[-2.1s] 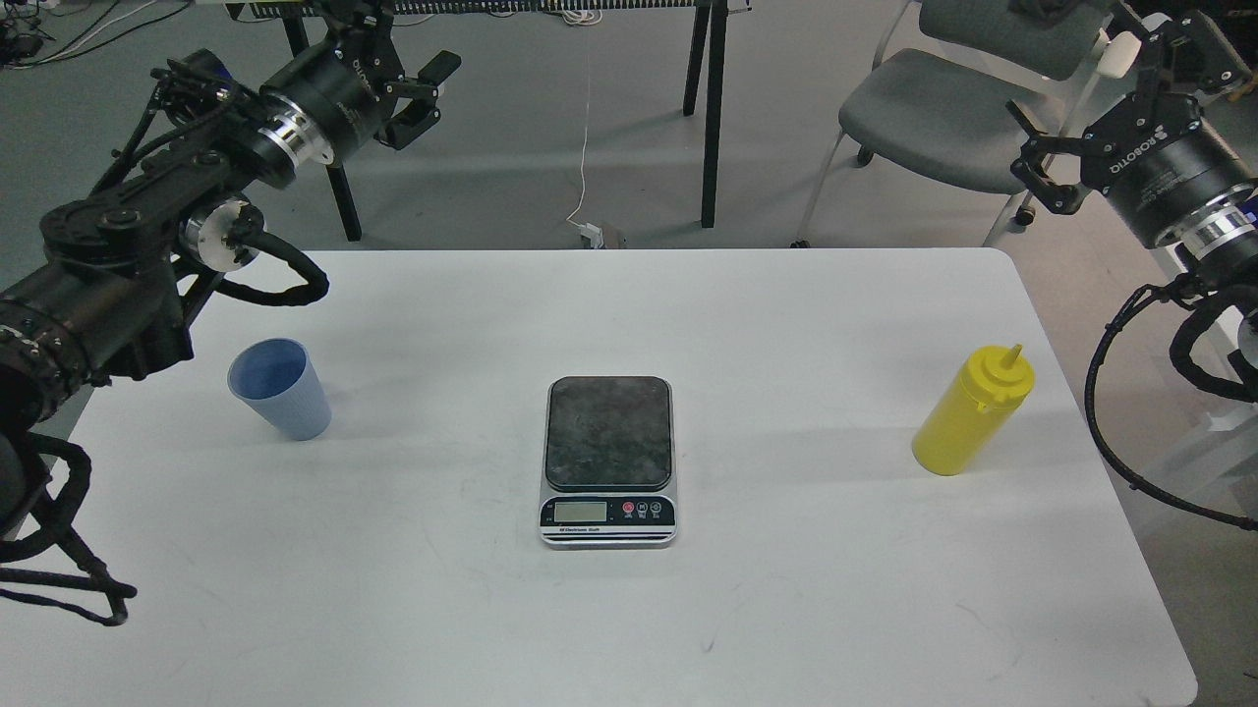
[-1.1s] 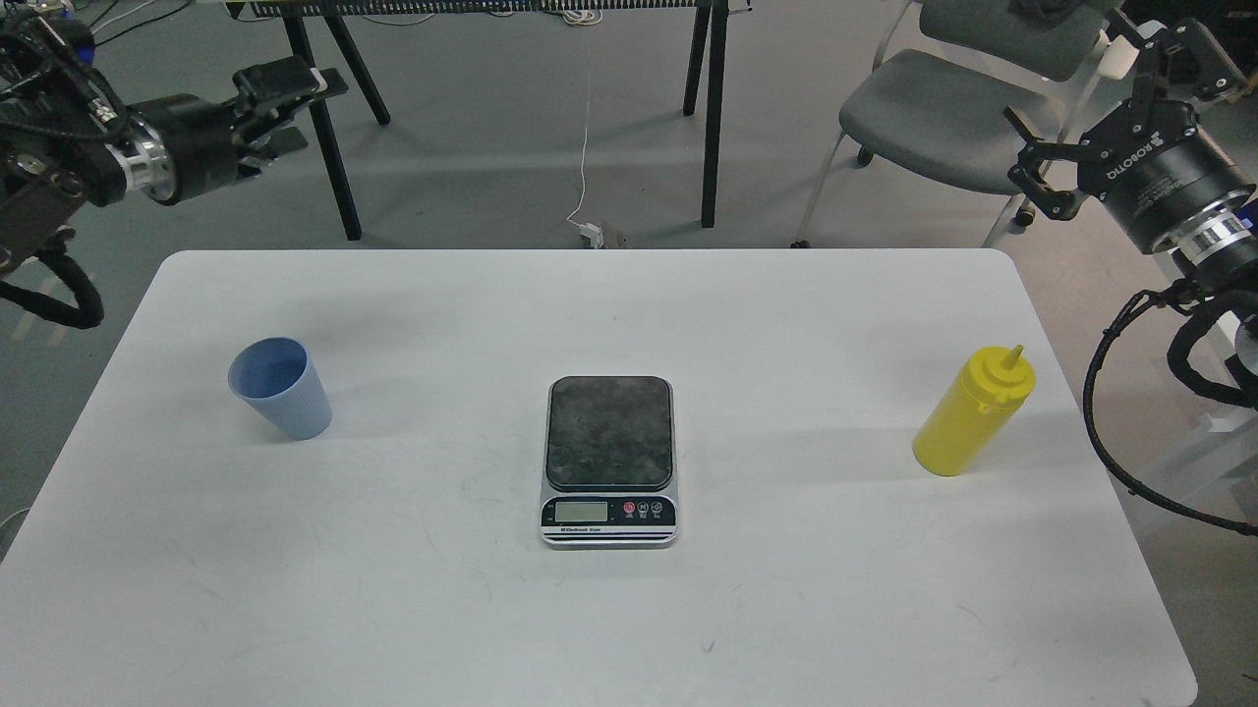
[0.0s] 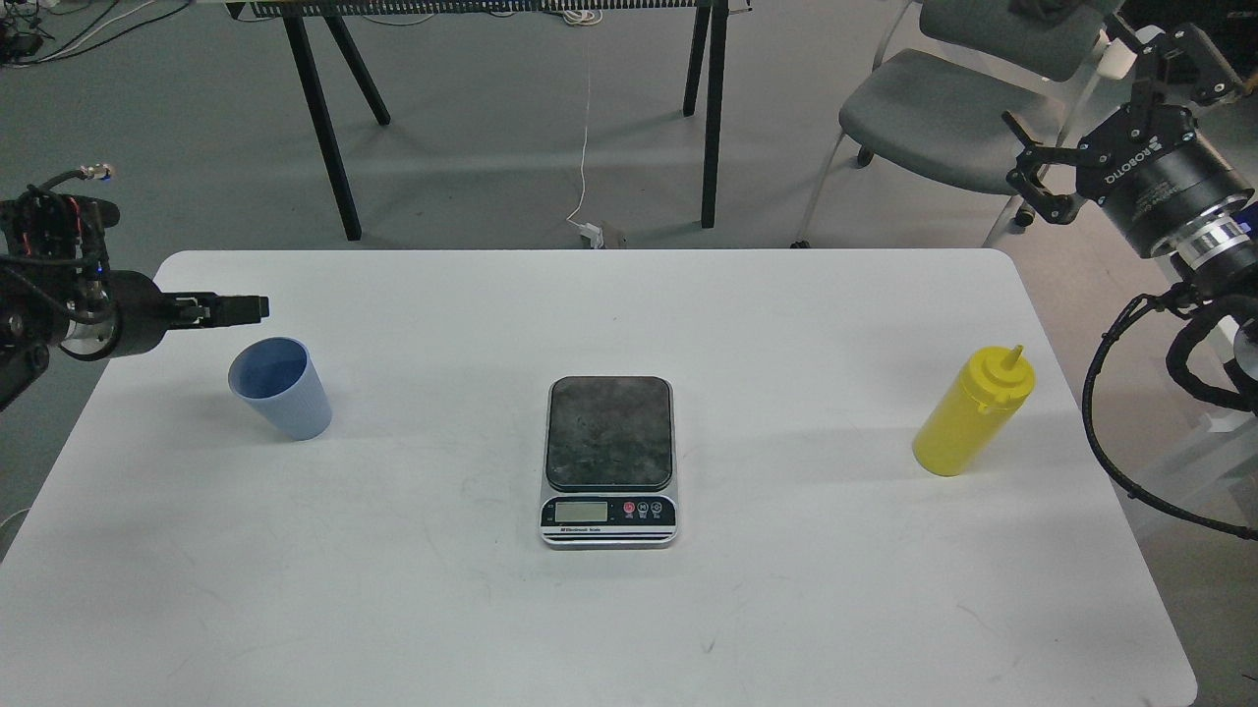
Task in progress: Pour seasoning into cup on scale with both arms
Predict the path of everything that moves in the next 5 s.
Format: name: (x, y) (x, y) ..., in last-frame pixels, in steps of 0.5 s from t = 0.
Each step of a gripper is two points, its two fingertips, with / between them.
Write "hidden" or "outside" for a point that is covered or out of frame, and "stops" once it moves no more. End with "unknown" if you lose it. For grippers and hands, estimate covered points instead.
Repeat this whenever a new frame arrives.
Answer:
blue plastic cup: (281, 389) (281, 389) (281, 389) (273, 387) (325, 355) (478, 306) (569, 356) (594, 359) (619, 358) (652, 365) (608, 377)
robot's left gripper: (267, 323)/(196, 321) (272, 369)/(204, 369) (239, 371)/(238, 371) (237, 372)/(237, 372) (296, 320)/(296, 320) (479, 279)/(479, 279) (556, 326)/(555, 326) (577, 339)/(576, 338) (603, 336)/(602, 335) (633, 338)/(631, 338) (590, 348)/(588, 347)
robot's right gripper: (1112, 18)/(1015, 105) (1104, 29)/(1010, 115) (1108, 27)/(1013, 113) (1107, 28)/(1012, 114) (1112, 26)/(1016, 112) outside/(1050, 81) outside/(1058, 67) outside/(1044, 69) stops

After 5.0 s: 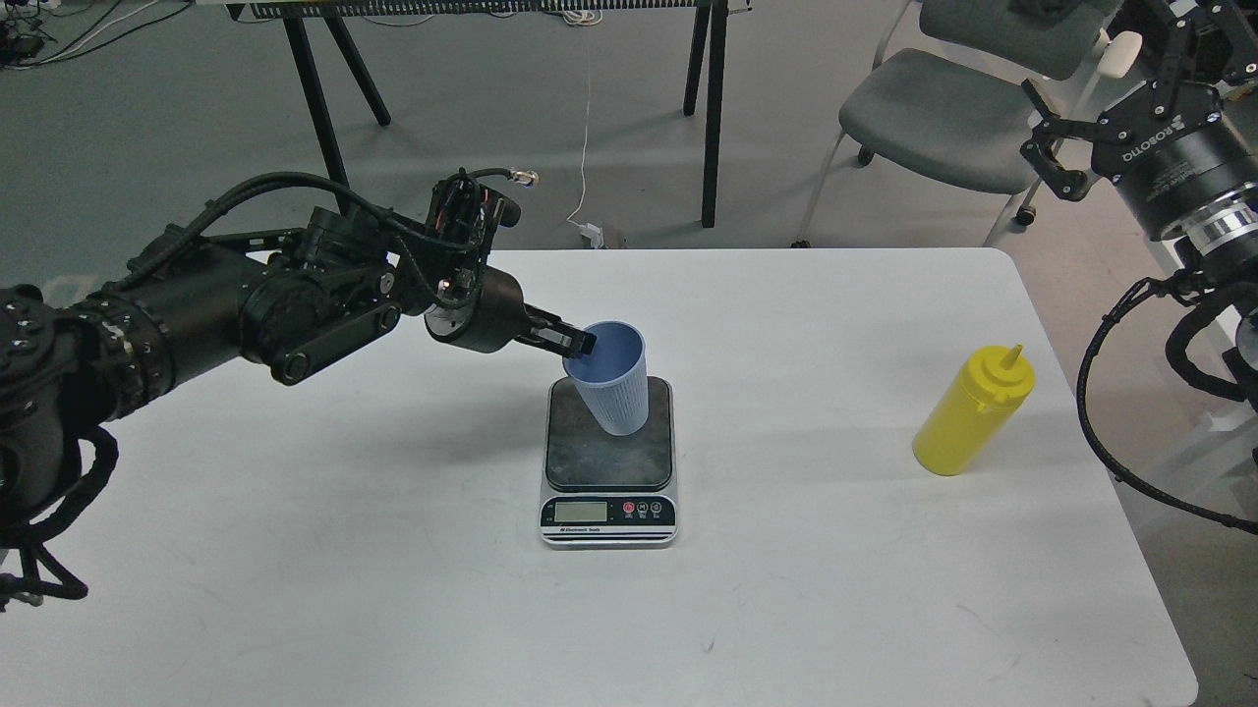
yellow squeeze bottle: (973, 410) (973, 410) (973, 410) (973, 410) (973, 410) (973, 410) (973, 410) (973, 410) (973, 410) (965, 407) (948, 338)
robot's left gripper: (590, 348)/(587, 347) (579, 358)/(573, 355) (609, 328)/(561, 319) outside outside/(281, 58) (258, 58)/(308, 129) (248, 70)/(298, 142) (253, 72)/(302, 145) (254, 78)/(303, 150) stops
robot's right gripper: outside/(1038, 74) outside/(1037, 74) outside/(1033, 78) (1151, 10)/(1041, 93) outside/(1248, 180) outside/(1171, 424) (1113, 446)/(1027, 461) (1045, 434)/(963, 452) (1025, 376)/(944, 395) (1001, 369)/(928, 387) (978, 372)/(954, 378)

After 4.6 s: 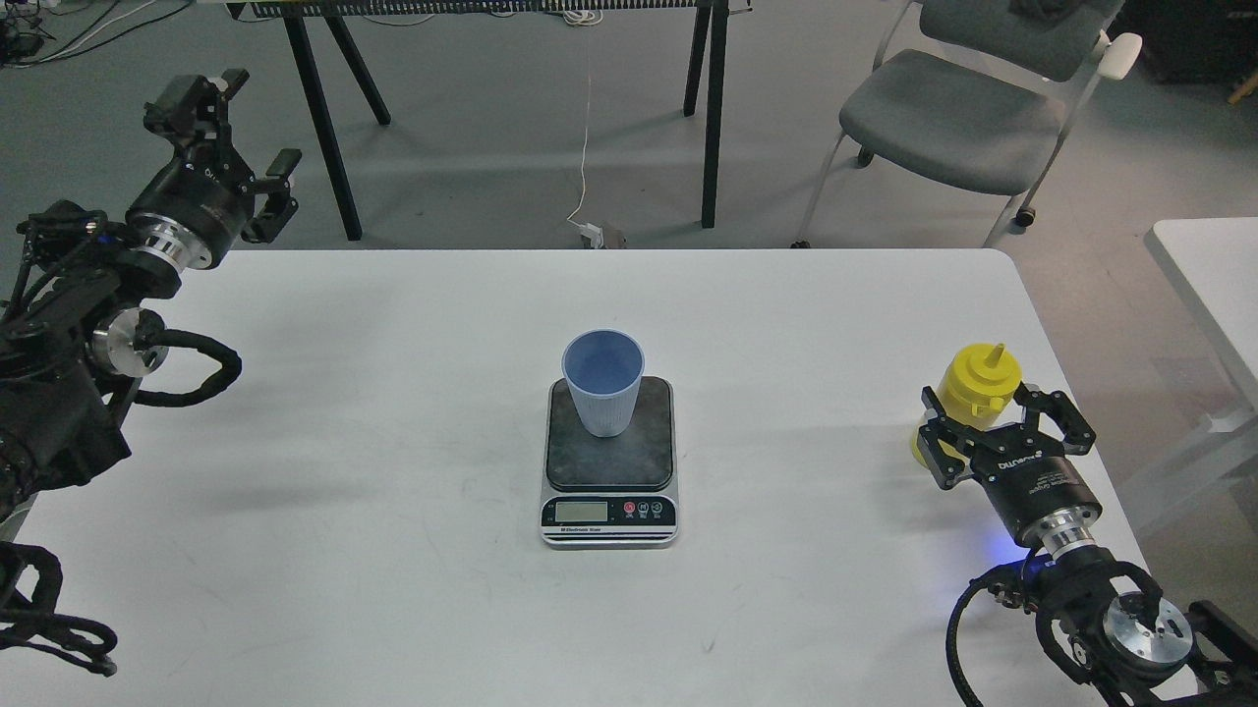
yellow squeeze bottle: (967, 405) (941, 311) (914, 218) (801, 140) (712, 145) (624, 150) (605, 178) (671, 162) (795, 116) (974, 229) (1007, 331)
robot's left gripper: (246, 78)/(295, 150) (245, 83)/(293, 155) (244, 79)/(293, 152) (267, 55)/(314, 130) (288, 50)/(333, 125) (305, 52)/(349, 128) (304, 47)/(349, 123) (306, 44)/(351, 120) (319, 43)/(363, 120) (335, 33)/(378, 111) (342, 34)/(382, 112)
robot's right gripper: (996, 369)/(940, 383) (974, 374)/(957, 378) (993, 252)/(977, 263) (760, 150)/(762, 163) (616, 207)/(627, 208) (598, 194)/(609, 190) (598, 234)/(609, 228) (611, 200)/(623, 195) (774, 105)/(769, 121) (998, 210)/(981, 217) (1036, 318)/(1020, 320)

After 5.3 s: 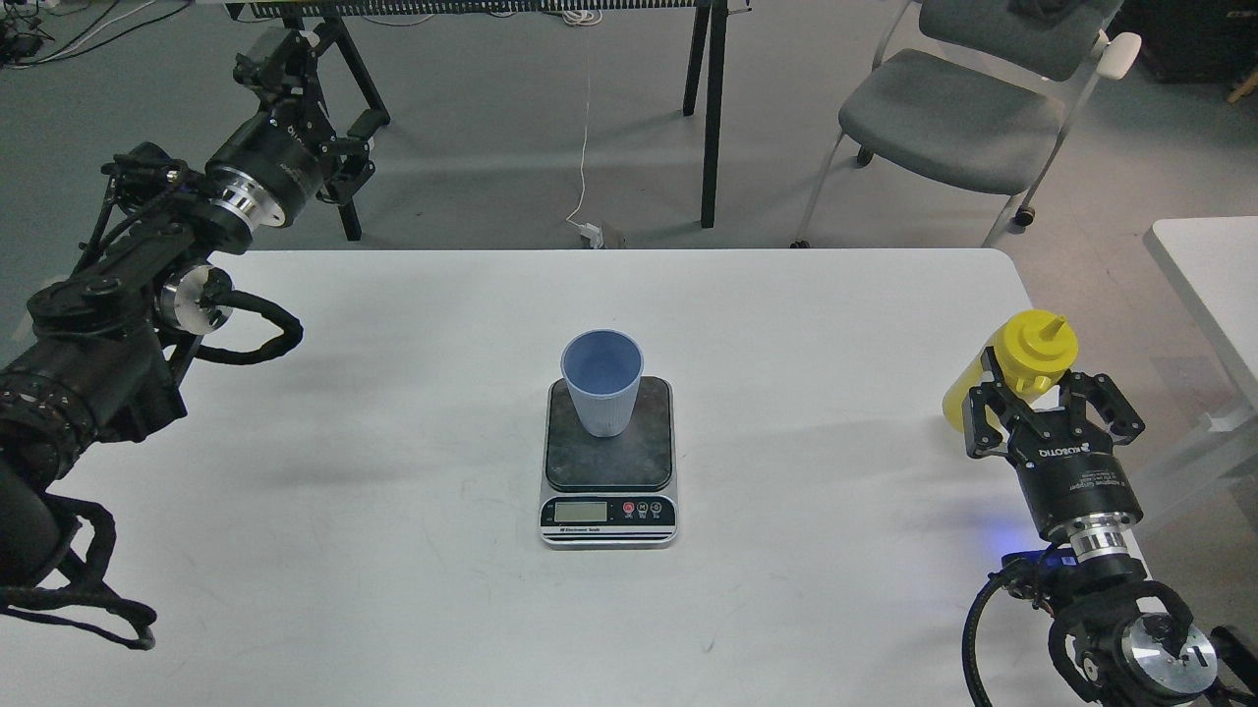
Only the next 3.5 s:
yellow squeeze bottle: (1008, 373) (1003, 399) (985, 408) (985, 416) stops
robot's left gripper: (338, 33)/(378, 112) (340, 35)/(380, 114) (341, 34)/(381, 114) (341, 34)/(381, 114) (338, 33)/(378, 113) (341, 34)/(381, 114) (343, 30)/(383, 111) (353, 7)/(395, 90)
robot's right gripper: (1028, 342)/(1013, 343) (1021, 368)/(1005, 368) (1005, 379)/(989, 379) (1041, 396)/(955, 399) (1023, 403)/(937, 410) (1075, 439)/(985, 448) (1246, 402)/(1146, 447) outside

